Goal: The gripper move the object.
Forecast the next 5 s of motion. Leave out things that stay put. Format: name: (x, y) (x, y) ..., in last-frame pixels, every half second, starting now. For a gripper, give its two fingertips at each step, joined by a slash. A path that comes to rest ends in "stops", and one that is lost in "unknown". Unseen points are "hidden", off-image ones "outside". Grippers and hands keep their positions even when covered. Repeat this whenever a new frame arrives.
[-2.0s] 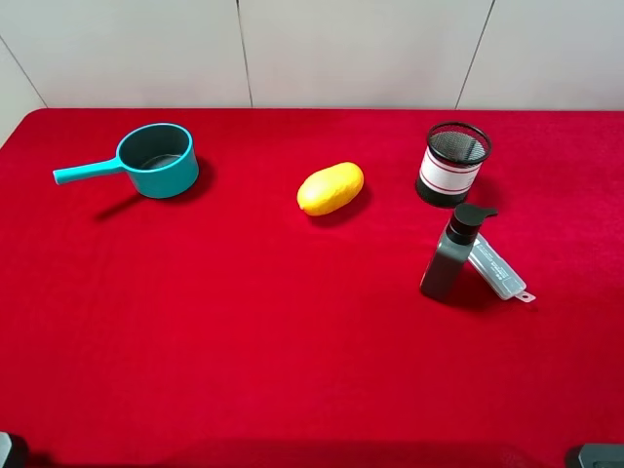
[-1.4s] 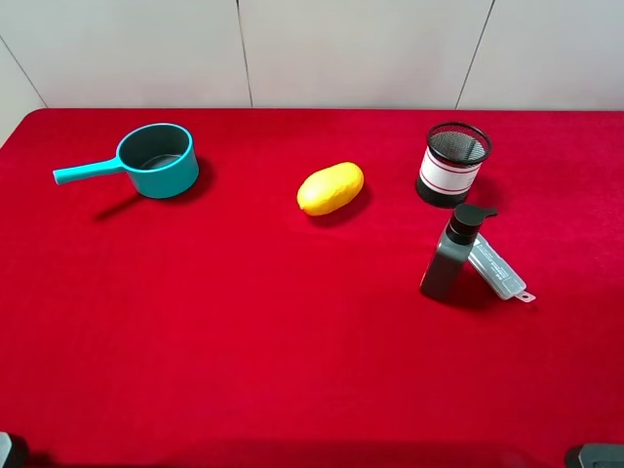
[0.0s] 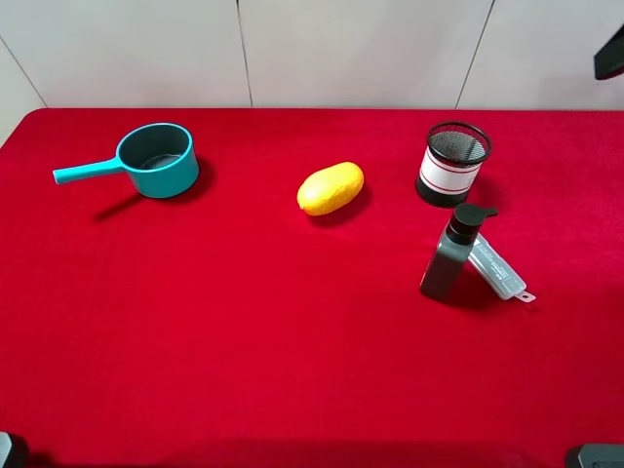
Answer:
black mesh pen holder with white label: (452, 164) (452, 164) (452, 164) (452, 164) (452, 164) (452, 164) (458, 163) (463, 153) (470, 134) (470, 101) (407, 69)
black robot gripper: (597, 77)/(622, 80) (545, 68)/(622, 71) (505, 104)/(582, 106) (480, 130)/(547, 134) (460, 162)/(518, 167) (451, 173)/(505, 179) (466, 175)/(488, 178) (478, 167)/(483, 169) (485, 150)/(491, 153) (487, 119)/(493, 121) (430, 84)/(437, 86)

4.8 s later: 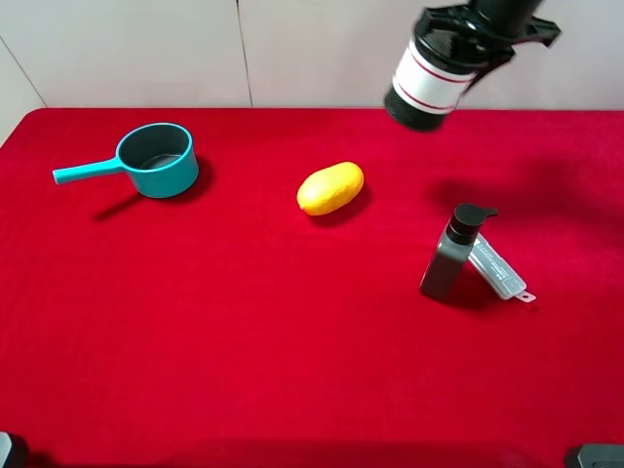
black mesh pen holder with white label: (436, 76) (347, 53) (297, 53) (264, 60) (252, 81) (244, 105) (239, 122) (240, 128) (241, 135) stops
black robot gripper: (457, 92)/(464, 94) (373, 67)/(380, 69) (322, 69)/(329, 71) (287, 76)/(293, 78) (270, 96)/(277, 98) (257, 118)/(263, 121) (246, 134)/(259, 136) (240, 141)/(271, 141) (234, 147)/(283, 145) (236, 129)/(284, 128) (234, 112)/(283, 108)

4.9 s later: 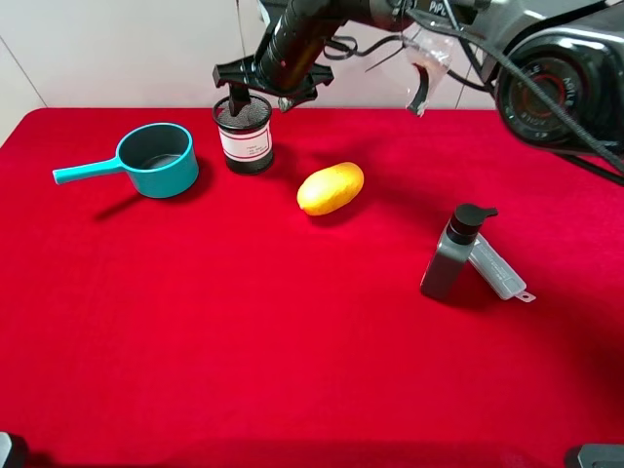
black robot gripper: (234, 115)/(283, 111) (234, 96)/(287, 93) (244, 71)/(301, 67) (254, 46)/(316, 41) (307, 59)/(373, 45) (385, 95)/(456, 66) (456, 127)/(531, 86) outside outside outside outside

